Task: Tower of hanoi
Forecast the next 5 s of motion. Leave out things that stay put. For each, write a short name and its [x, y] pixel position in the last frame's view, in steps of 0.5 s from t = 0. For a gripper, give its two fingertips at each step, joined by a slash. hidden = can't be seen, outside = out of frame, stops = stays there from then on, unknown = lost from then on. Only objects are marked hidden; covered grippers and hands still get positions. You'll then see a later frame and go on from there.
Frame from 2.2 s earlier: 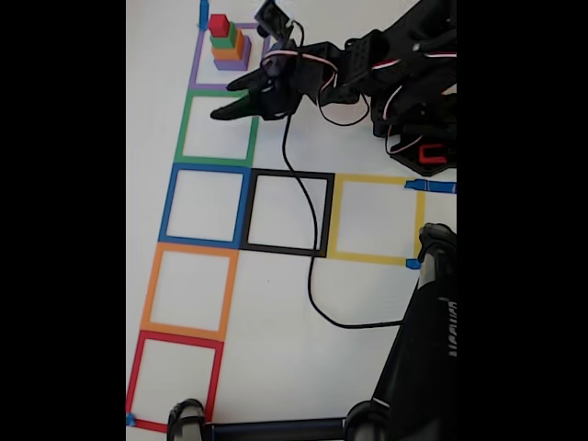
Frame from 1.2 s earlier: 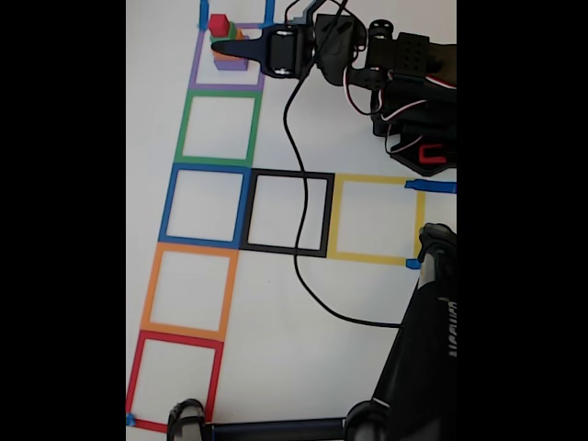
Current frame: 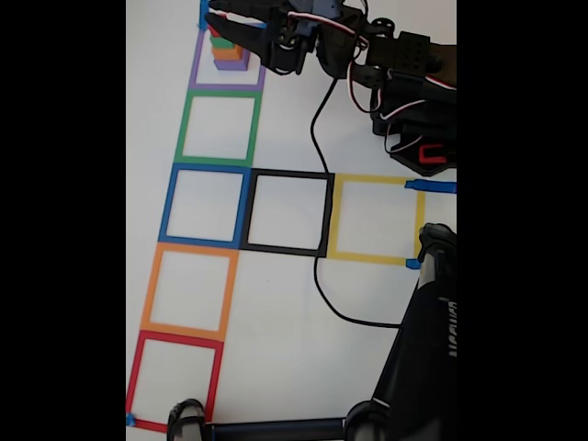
black robot gripper: [210, 5]/[206, 17] [211, 21]/[208, 34] [216, 28]/[212, 44] [233, 1]/[218, 28] [229, 0]/[205, 37] [223, 0]/[199, 32] [224, 3]/[199, 38] [226, 7]/[202, 49] [219, 11]/[199, 49] [218, 14]/[201, 50] [218, 16]/[204, 41]

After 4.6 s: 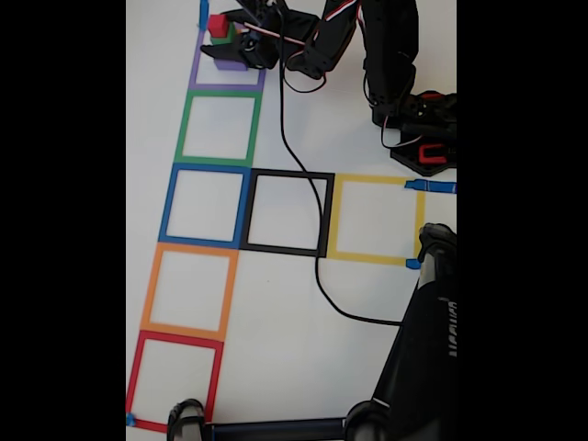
small red cube: [218, 26] [216, 26] [214, 28] [198, 19] hidden hidden hidden [225, 90] [222, 103] [221, 110] [224, 111]
black robot gripper: [219, 15]/[201, 50] [218, 16]/[205, 40] [216, 18]/[206, 37] [201, 8]/[189, 29] outside outside outside [226, 79]/[219, 102] [224, 92]/[217, 115] [223, 99]/[216, 120] [225, 100]/[219, 123]

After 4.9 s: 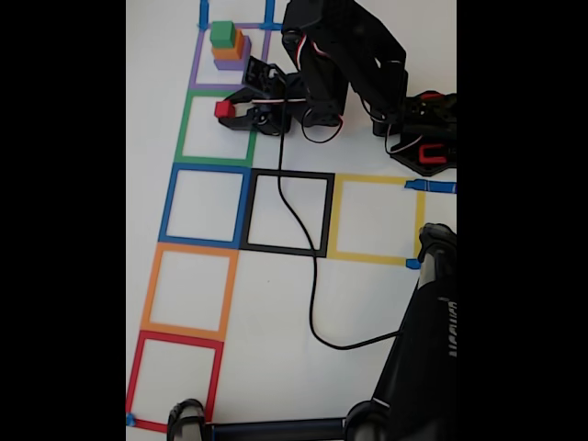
black robot gripper: [225, 99]/[219, 120] [224, 101]/[219, 131] [218, 74]/[213, 95] [207, 45]/[204, 57] outside outside [242, 0]/[219, 5] [234, 0]/[209, 19] [232, 3]/[207, 35] [236, 9]/[211, 50] [237, 13]/[213, 60]

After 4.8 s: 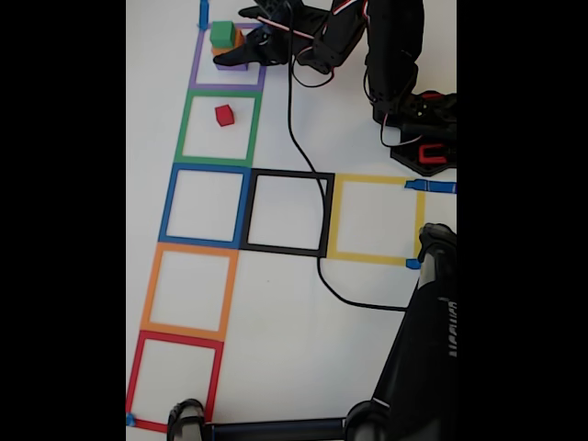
green cube: [223, 35] [223, 35] [223, 35] [221, 35] [219, 36] [218, 36] [222, 26] [225, 16] [226, 26] [224, 67] [214, 132]
black robot gripper: [239, 12]/[214, 60] [233, 15]/[210, 60] [228, 19]/[207, 61] [225, 22]/[208, 54] [223, 24]/[210, 48] [222, 24]/[210, 48] [226, 15]/[216, 40] [230, 6]/[222, 32] [230, 14]/[225, 44] [224, 49]/[223, 87] [214, 115]/[215, 149]

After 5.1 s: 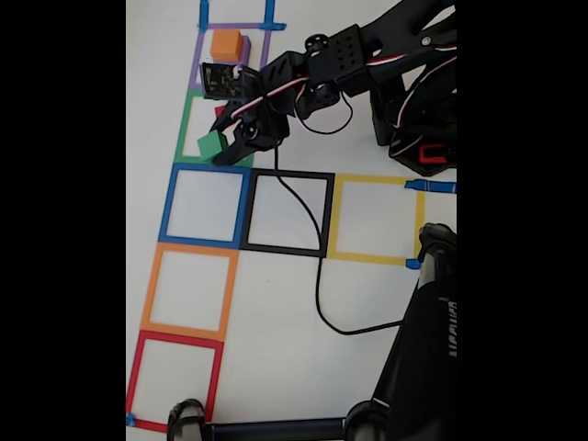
green cube: [212, 146] [210, 174] [214, 185] [212, 191] stops
black robot gripper: [211, 130]/[213, 163] [208, 159]/[211, 189] [211, 170]/[215, 200] [209, 176]/[214, 206] [209, 178]/[216, 212] [226, 142]/[232, 174] [252, 83]/[255, 107] [279, 23]/[278, 39] [281, 10]/[277, 21] [249, 36]/[243, 54] [224, 69]/[215, 110]

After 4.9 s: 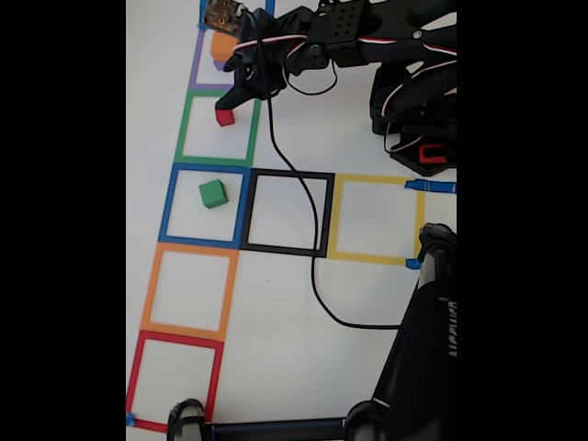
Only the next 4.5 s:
small red cube: [224, 115] [224, 115] [224, 115] [224, 115] [224, 115] [224, 115] [223, 114] [215, 115] [196, 103] [211, 71]
black robot gripper: [225, 69]/[216, 107] [220, 71]/[210, 118] [232, 85]/[224, 130] [226, 88]/[217, 133] [224, 94]/[216, 134] [224, 101]/[218, 133] [224, 103]/[220, 126] [216, 104]/[211, 126] [198, 89]/[194, 115] [212, 52]/[213, 86]

